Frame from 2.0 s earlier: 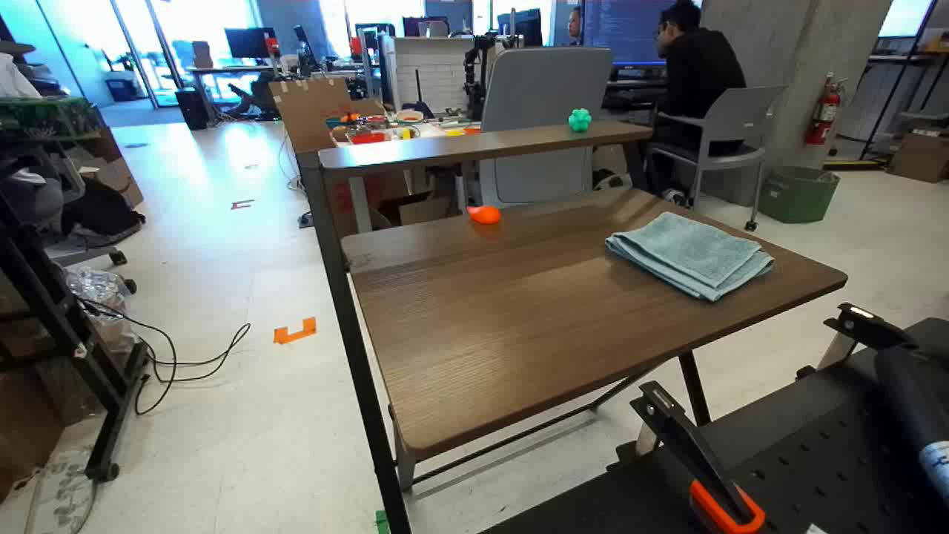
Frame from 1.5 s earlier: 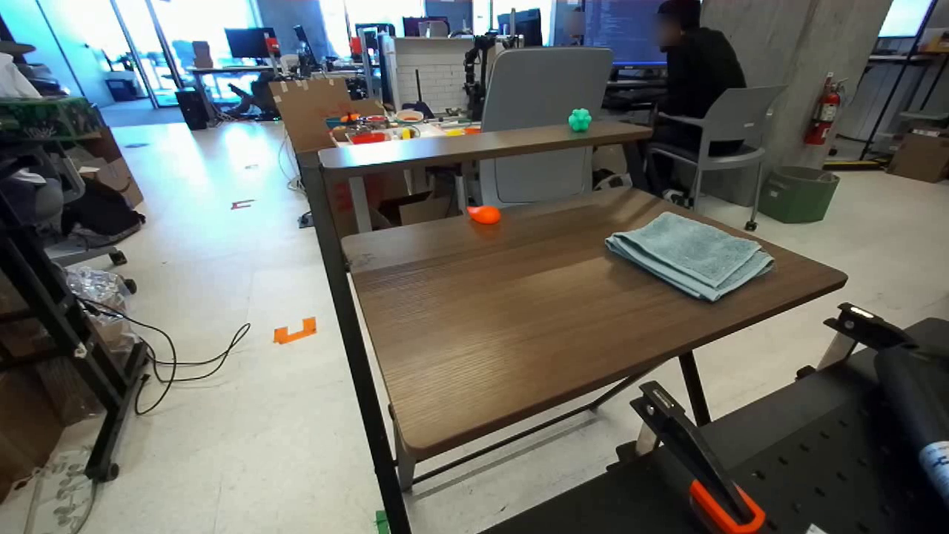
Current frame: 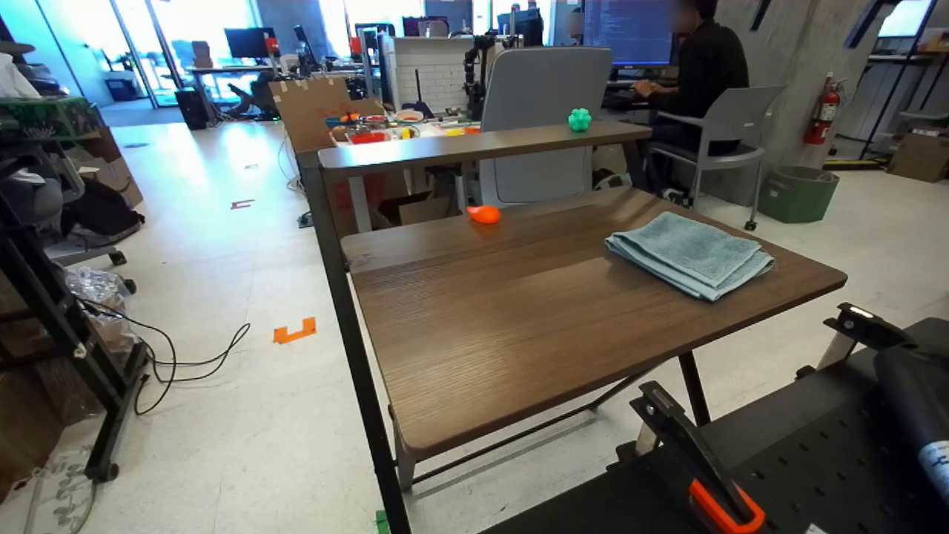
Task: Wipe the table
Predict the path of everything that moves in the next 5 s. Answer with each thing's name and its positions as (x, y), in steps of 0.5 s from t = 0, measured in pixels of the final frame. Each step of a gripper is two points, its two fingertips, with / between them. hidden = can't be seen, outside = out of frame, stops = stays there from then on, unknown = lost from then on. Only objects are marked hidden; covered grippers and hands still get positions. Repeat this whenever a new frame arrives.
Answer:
light blue folded towel: (690, 254) (690, 254) (690, 254) (690, 254) (691, 255) (688, 256) (686, 259) (673, 254) (672, 229) (651, 222) (624, 224)
gripper: (847, 48)/(758, 34) (821, 159)/(735, 149) (815, 166)/(729, 156) (737, 226)/(672, 209) (717, 243)/(666, 224) (712, 250)/(662, 231) (712, 251)/(661, 234) (697, 266)/(652, 247) (696, 243)/(669, 221) (685, 238)/(660, 218) (645, 237)/(617, 215)

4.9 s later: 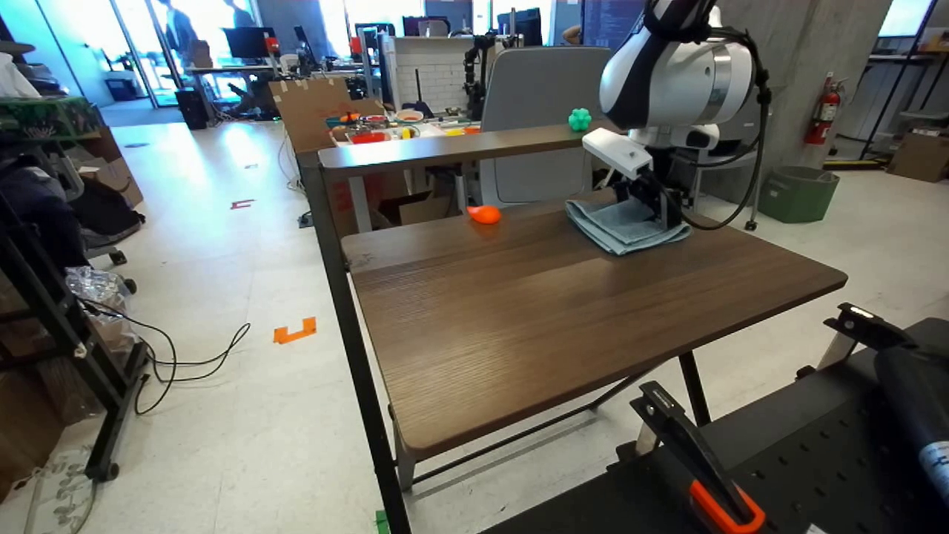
light blue folded towel: (626, 224) (616, 223) (606, 222) (595, 222) (596, 237) (677, 252) (709, 252) (708, 241) (688, 249) (648, 265) (625, 264)
gripper: (648, 238)/(619, 216) (652, 222)/(631, 200) (652, 223)/(630, 201) (615, 236)/(588, 212) (614, 246)/(576, 223) (709, 248)/(656, 229) (730, 260)/(681, 241) (736, 252)/(693, 233) (706, 252)/(657, 238) (655, 269)/(600, 258) (592, 264)/(546, 240)

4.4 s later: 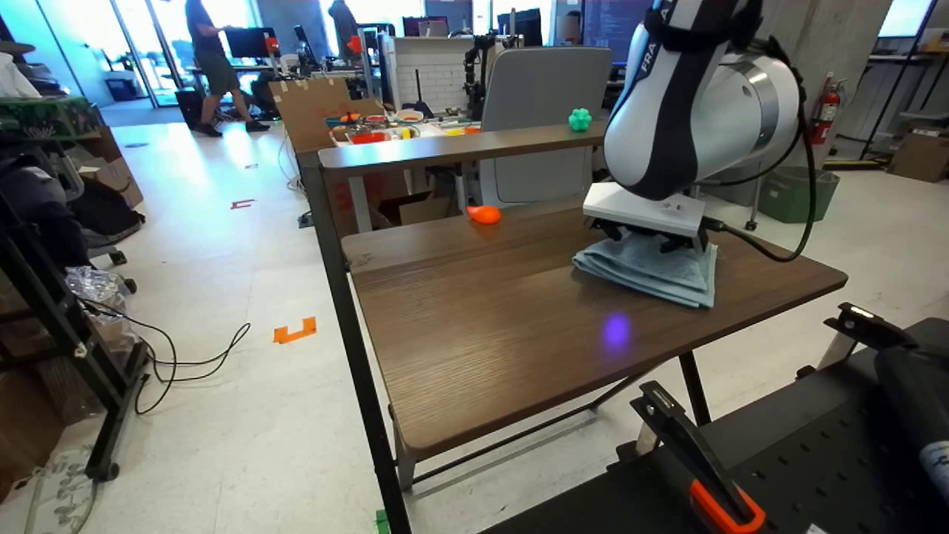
light blue folded towel: (652, 266) (629, 265) (606, 264) (586, 264) (606, 284) (621, 304) (557, 330) (503, 323) (498, 286) (497, 265) (455, 257)
gripper: (664, 265)/(610, 253) (600, 271)/(550, 250) (590, 250)/(552, 225) (605, 265)/(556, 245) (638, 280)/(574, 265) (641, 287)/(576, 273) (593, 318)/(527, 308) (518, 324)/(455, 309) (534, 274)/(488, 252) (535, 269)/(490, 247) (480, 258)/(446, 223)

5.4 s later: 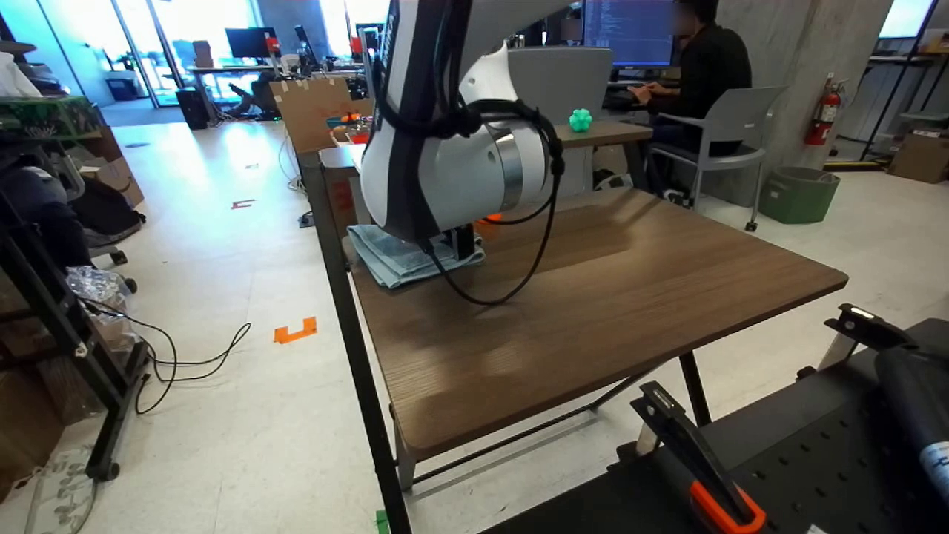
light blue folded towel: (414, 251) (417, 247) (436, 256) (449, 260) (451, 260) (451, 260) (447, 261) (456, 265) (450, 270) (428, 286) (415, 307)
gripper: (446, 249)/(419, 210) (450, 248)/(427, 208) (461, 255)/(429, 217) (488, 243)/(443, 204) (521, 252)/(465, 214) (515, 213)/(460, 187) (485, 276)/(432, 262) (498, 284)/(445, 276) (498, 284)/(445, 276) (473, 295)/(415, 293) (464, 321)/(395, 327)

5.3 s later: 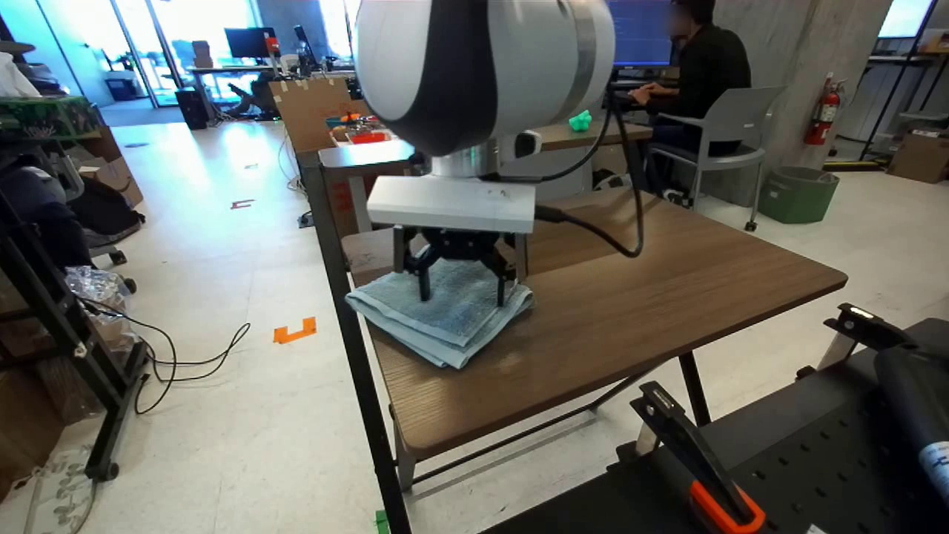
light blue folded towel: (440, 306) (445, 301) (444, 301) (444, 301) (444, 298) (463, 290) (525, 266) (540, 273) (580, 284) (599, 283) (604, 263)
gripper: (498, 300)/(429, 296) (562, 268)/(502, 251) (524, 256)/(465, 235) (478, 292)/(427, 270) (474, 305)/(430, 283) (489, 299)/(449, 277) (552, 275)/(524, 257) (564, 275)/(527, 261) (606, 277)/(551, 267) (630, 282)/(575, 272) (626, 267)/(591, 252)

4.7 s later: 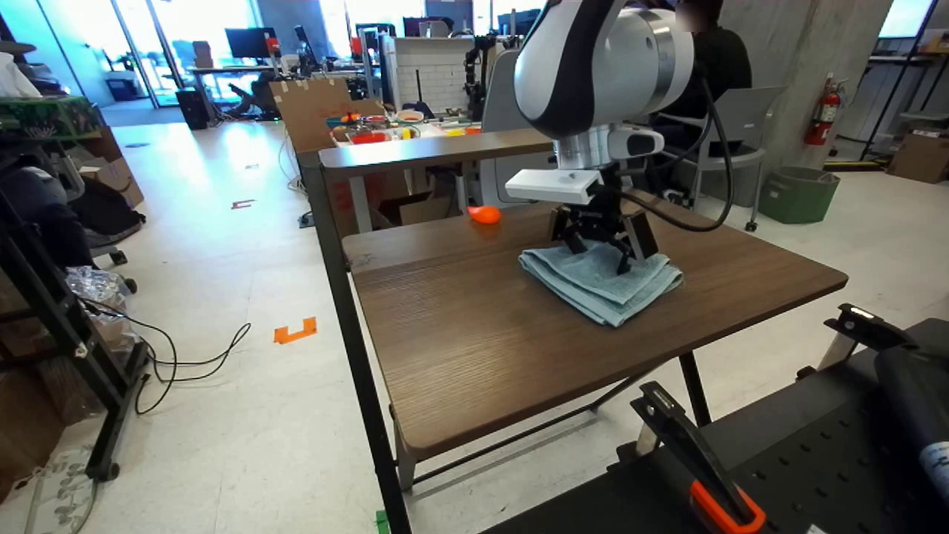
light blue folded towel: (601, 280) (608, 248) (612, 227) (618, 223) (650, 215) (669, 215) (672, 218) (658, 234) (678, 248) (708, 252) (716, 246)
gripper: (626, 282)/(580, 270) (631, 257)/(605, 239) (630, 249)/(614, 230) (630, 244)/(618, 225) (669, 237)/(667, 220) (687, 235)/(676, 217) (692, 227)/(665, 206) (677, 241)/(636, 221) (697, 250)/(645, 236) (743, 248)/(689, 239) (736, 251)/(701, 241)

